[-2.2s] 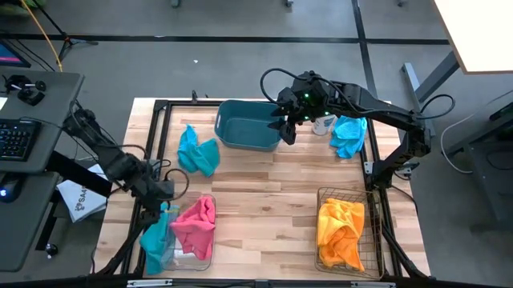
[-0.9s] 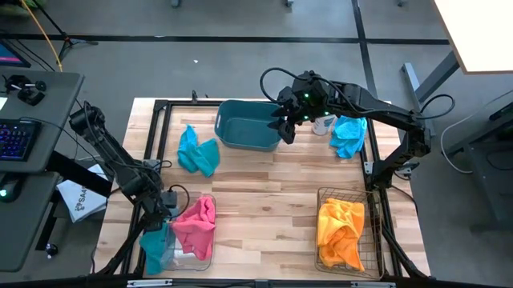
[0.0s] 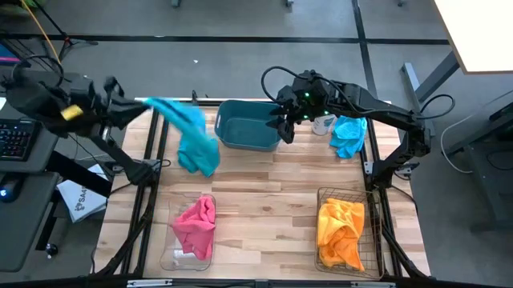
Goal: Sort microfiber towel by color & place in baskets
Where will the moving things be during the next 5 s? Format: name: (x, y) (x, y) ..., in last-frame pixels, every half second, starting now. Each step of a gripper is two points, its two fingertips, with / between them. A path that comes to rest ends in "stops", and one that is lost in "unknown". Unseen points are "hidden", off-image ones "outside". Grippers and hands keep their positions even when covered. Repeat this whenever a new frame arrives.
teal microfiber towel: (186, 124) (216, 148) (276, 104) (268, 125) (260, 118) (251, 120) (250, 132) stops
robot's left gripper: (151, 107)/(151, 107) (223, 121)/(223, 121) (248, 74)/(248, 74) (262, 97)/(262, 97) (260, 81)/(260, 81) (250, 102)/(250, 102) (251, 124)/(251, 125) (235, 119)/(238, 128) (241, 141)/(245, 148) (253, 137)/(253, 137) (248, 129)/(248, 129)
robot's right gripper: (267, 124)/(270, 115) (266, 108)/(269, 97) (286, 102)/(289, 90) (298, 97)/(301, 86) (298, 97)/(302, 86) (299, 96)/(304, 85) (297, 94)/(302, 84) (291, 99)/(296, 89) stops

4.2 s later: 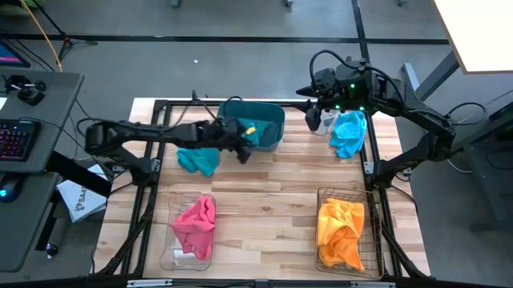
teal microfiber towel: (198, 153) (198, 153) (198, 153) (198, 153) (198, 153) (198, 153) (198, 154) (207, 148) (225, 136) (240, 129) (247, 125)
robot's left gripper: (252, 143)/(253, 144) (248, 127)/(248, 127) (249, 111)/(249, 111) (216, 142)/(216, 142) (200, 163)/(201, 166) (199, 156)/(206, 164) (189, 151)/(201, 153) (199, 159)/(200, 159) (217, 107)/(217, 107) (241, 110)/(241, 110) (250, 128)/(251, 129)
robot's right gripper: (291, 103)/(296, 93) (292, 102)/(297, 92) (292, 101)/(297, 92) (292, 102)/(297, 92) (282, 106)/(288, 97) (277, 114)/(282, 104) (277, 114)/(282, 104) (278, 115)/(283, 105) (277, 112)/(281, 101) (290, 102)/(295, 92) (294, 109)/(299, 99)

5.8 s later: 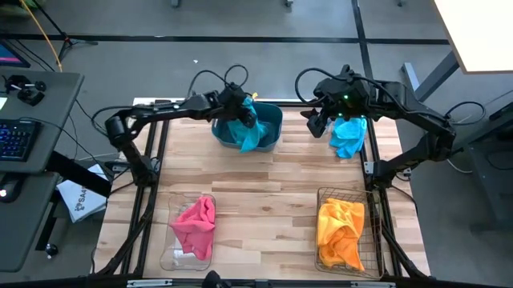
robot's left gripper: (245, 111)/(251, 114) (246, 134)/(252, 137) (247, 109)/(253, 112) (243, 165)/(248, 170) (242, 159)/(248, 164) (245, 132)/(251, 138) (245, 128)/(250, 133) (251, 137)/(254, 140) (251, 148)/(253, 149) (256, 138)/(256, 139) (256, 134)/(256, 134)

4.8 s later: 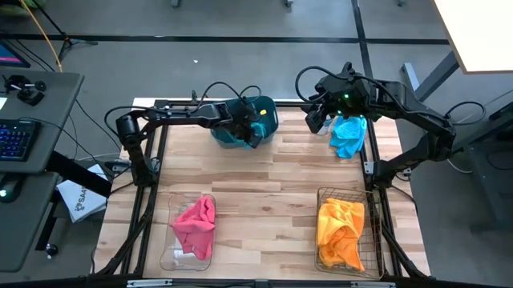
bright blue microfiber towel: (348, 134) (348, 134) (348, 134) (348, 134) (348, 133) (348, 132) (347, 133) (320, 144) (259, 151) (254, 108) (239, 108)
robot's left gripper: (257, 140)/(257, 140) (249, 118)/(249, 118) (238, 137)/(238, 137) (239, 135)/(240, 136) (237, 135)/(239, 137) (237, 129)/(241, 133) (245, 111)/(249, 114) (218, 109)/(216, 114) (190, 101)/(187, 108) stops
robot's right gripper: (301, 108)/(309, 100) (301, 108)/(309, 100) (313, 105)/(322, 98) (336, 143)/(345, 139) (337, 153)/(346, 150) (337, 156)/(346, 154) (338, 160)/(343, 159) (317, 158)/(317, 158) (280, 116)/(280, 116) (241, 68)/(241, 68) (234, 69)/(234, 69)

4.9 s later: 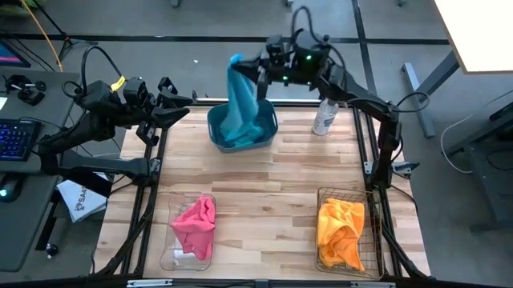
bright blue microfiber towel: (240, 104) (238, 118) (240, 123) (239, 125) stops
robot's left gripper: (192, 101)/(189, 109) (194, 105)/(191, 113) (195, 107)/(192, 114) (195, 106)/(192, 114) (196, 106)/(193, 114) (196, 106)/(193, 114) (196, 106)/(193, 113) (196, 106)/(193, 113) (203, 112)/(200, 120) (220, 119)/(220, 124) (214, 130)/(214, 130)
robot's right gripper: (235, 63)/(235, 63) (242, 75)/(242, 75) (243, 109)/(243, 109) (236, 136)/(236, 136) (233, 140)/(233, 140) (232, 133)/(232, 133) (239, 131)/(239, 131) (234, 122)/(240, 120) (248, 124)/(254, 115) (296, 132)/(297, 131) (316, 137)/(316, 137)

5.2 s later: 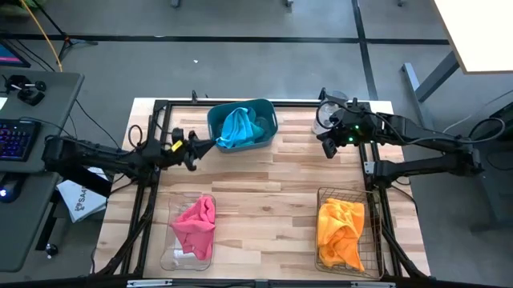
robot's left gripper: (216, 140)/(216, 140) (210, 149)/(210, 149) (209, 150)/(209, 150) (209, 151)/(209, 151) (201, 148)/(201, 148) (200, 154)/(200, 154) stops
robot's right gripper: (317, 137)/(317, 137) (319, 143)/(319, 143) (341, 143)/(341, 143) (326, 159)/(326, 159) (323, 164)/(323, 164) stops

